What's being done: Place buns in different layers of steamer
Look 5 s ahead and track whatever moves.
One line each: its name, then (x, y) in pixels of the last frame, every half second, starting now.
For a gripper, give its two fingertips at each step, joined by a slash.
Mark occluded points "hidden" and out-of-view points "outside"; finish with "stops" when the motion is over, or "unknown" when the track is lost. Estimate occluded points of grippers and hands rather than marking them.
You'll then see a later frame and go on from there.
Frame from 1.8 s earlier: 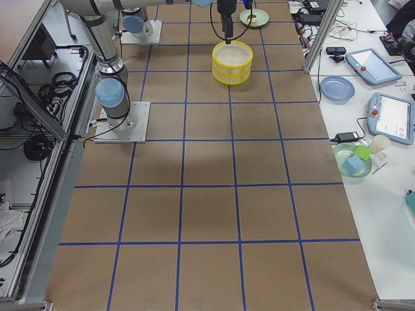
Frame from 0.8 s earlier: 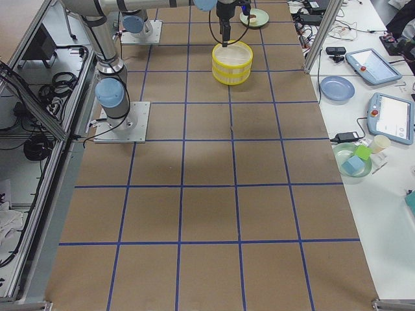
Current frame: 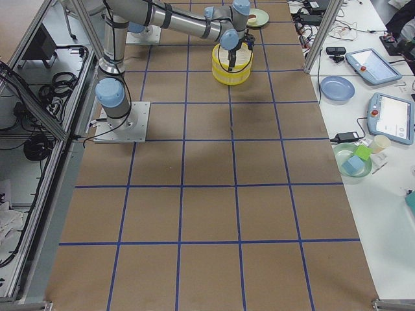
yellow upper steamer layer: (232, 58) (232, 60) (231, 63) (230, 69) (227, 78) (225, 85) (226, 87) (226, 89) stops
robot's left gripper: outside outside outside/(240, 1) (251, 6)/(246, 14) (254, 15)/(247, 22) (256, 19)/(247, 25) (254, 23)/(248, 27) (252, 23)/(251, 24) (254, 17)/(253, 18) (256, 22)/(256, 23) (246, 42)/(246, 43)
robot's right gripper: (229, 61)/(230, 72) (230, 67)/(230, 69) (232, 64)/(232, 65) (231, 86)/(231, 87) (229, 95)/(229, 96) (228, 99)/(228, 100) (229, 100)/(229, 101) stops

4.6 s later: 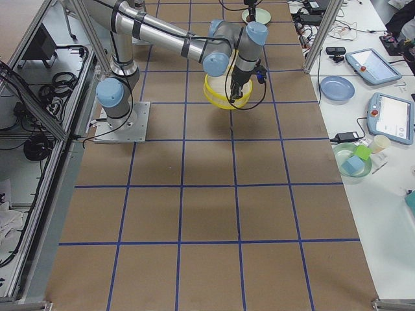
yellow upper steamer layer: (228, 90) (229, 90) (230, 90) (232, 88) (232, 77) (231, 66) (229, 55) stops
robot's left gripper: (255, 25)/(255, 26) (244, 46)/(244, 47) (235, 56)/(236, 57) (232, 51)/(235, 56) (238, 33)/(239, 40) (241, 12)/(244, 20) (247, 6)/(252, 13) (250, 12)/(255, 19) (249, 19)/(253, 24) (251, 19)/(252, 21) (256, 14)/(257, 15)
robot's right gripper: (231, 102)/(232, 103) (232, 101)/(232, 102) (234, 101)/(234, 102) (236, 102)/(236, 104) (237, 95)/(237, 96) (228, 70)/(228, 71) (225, 64)/(225, 65) (228, 68)/(228, 69) (229, 71)/(228, 72) (234, 61)/(234, 67) (227, 29)/(225, 40)

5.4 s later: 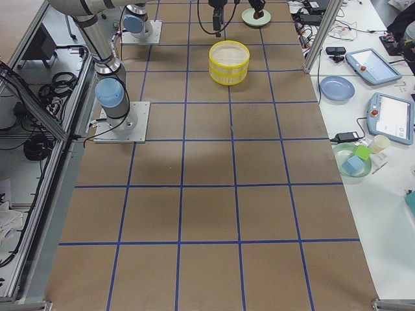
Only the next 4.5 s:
brown bun: (257, 15) (247, 34) (241, 50) (242, 57) stops
robot's left gripper: (258, 20)/(259, 20) (249, 41)/(250, 41) (239, 50)/(242, 51) (235, 47)/(244, 50) (243, 28)/(249, 33) (241, 3)/(245, 9) outside outside outside outside

